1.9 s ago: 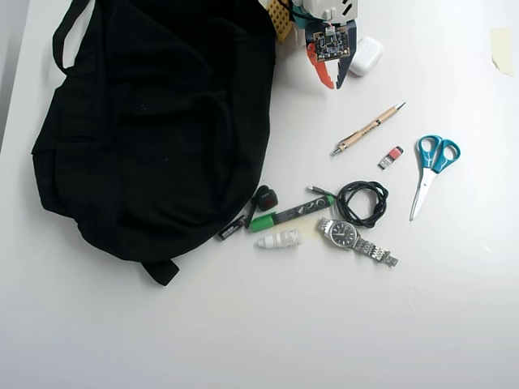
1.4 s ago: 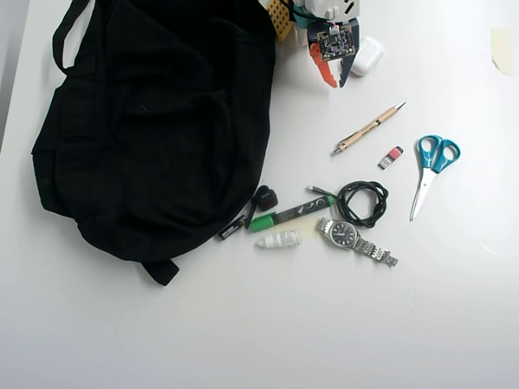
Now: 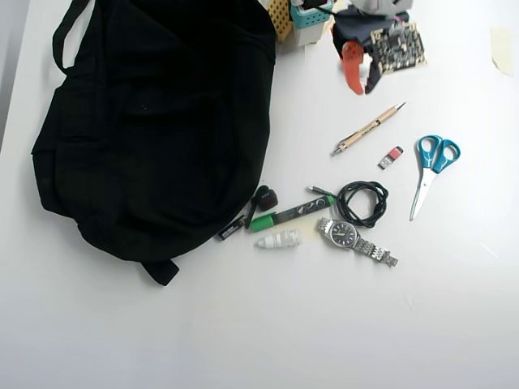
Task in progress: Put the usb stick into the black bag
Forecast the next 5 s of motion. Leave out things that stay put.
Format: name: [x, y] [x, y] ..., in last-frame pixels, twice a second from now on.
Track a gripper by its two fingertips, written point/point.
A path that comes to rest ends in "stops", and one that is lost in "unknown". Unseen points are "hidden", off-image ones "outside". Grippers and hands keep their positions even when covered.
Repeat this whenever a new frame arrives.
red and silver usb stick: [391, 157] [391, 157] [391, 157] [391, 157] [391, 157] [391, 157] hidden hidden hidden [406, 173] hidden
robot gripper with orange and dark blue fingers: [360, 94]/[367, 93] [395, 112]/[400, 114] [410, 129]/[421, 134] [412, 138]/[428, 144] [397, 139]/[418, 147] [370, 125]/[415, 150] [371, 137]/[414, 160] [374, 143]/[418, 164] [391, 155]/[420, 166] [406, 164]/[419, 168] [407, 163]/[418, 167]

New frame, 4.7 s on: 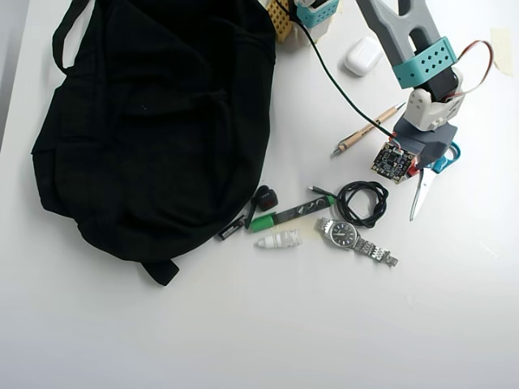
red and silver usb stick: [406, 173] hidden hidden [405, 167] hidden hidden hidden hidden hidden [362, 182] [284, 181]
robot gripper with orange and dark blue fingers: [410, 166]/[418, 169] [406, 161]/[418, 166] [401, 154]/[420, 162] [398, 149]/[423, 164] [397, 157]/[421, 172] [392, 163]/[417, 176] [397, 165]/[419, 176] [409, 167]/[421, 174] [417, 165]/[427, 170] [385, 171]/[394, 178] [285, 175]/[292, 184]

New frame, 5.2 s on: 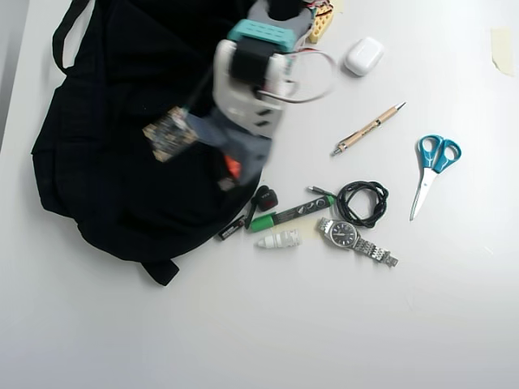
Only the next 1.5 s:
red and silver usb stick: [231, 181] [187, 102] [199, 139] [199, 139]
robot gripper with orange and dark blue fingers: [233, 174]/[239, 183] [186, 96]/[186, 104] [304, 76]/[310, 79] [304, 106]/[310, 108]

